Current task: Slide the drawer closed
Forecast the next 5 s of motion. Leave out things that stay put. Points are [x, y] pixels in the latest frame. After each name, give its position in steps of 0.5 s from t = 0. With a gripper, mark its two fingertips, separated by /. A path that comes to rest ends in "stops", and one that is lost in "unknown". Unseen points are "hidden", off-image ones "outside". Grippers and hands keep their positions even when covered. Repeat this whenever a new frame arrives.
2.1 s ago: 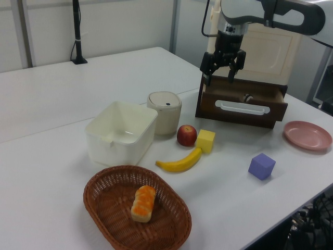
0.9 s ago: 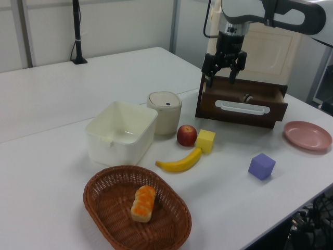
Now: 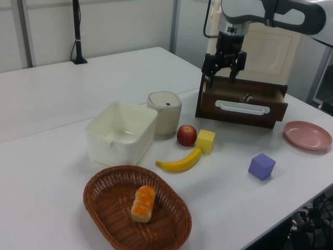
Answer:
gripper: [230, 83]/[210, 87] [230, 83]/[209, 87] [230, 85]/[209, 88] [223, 90]/[215, 92] [219, 91]/[219, 91] [220, 95]/[220, 95] [225, 104]/[224, 104] [238, 113]/[238, 113] [241, 115]/[241, 115] [243, 115]/[243, 115] [246, 112]/[246, 112]

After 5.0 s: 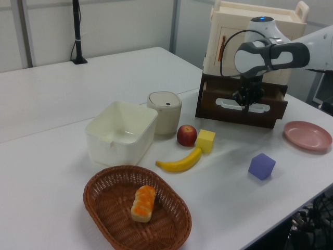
dark wooden drawer with white handle: [243, 99] [243, 97] [243, 94] [243, 91] [243, 89] stops
gripper: [246, 112]/[245, 112] [247, 112]/[247, 112] [246, 110]/[246, 110] [246, 106]/[245, 106] [245, 105]/[245, 105] [245, 104]/[245, 104] [246, 102]/[246, 102] [246, 102]/[246, 102] [227, 105]/[227, 105] [208, 93]/[208, 93] [224, 79]/[217, 80]

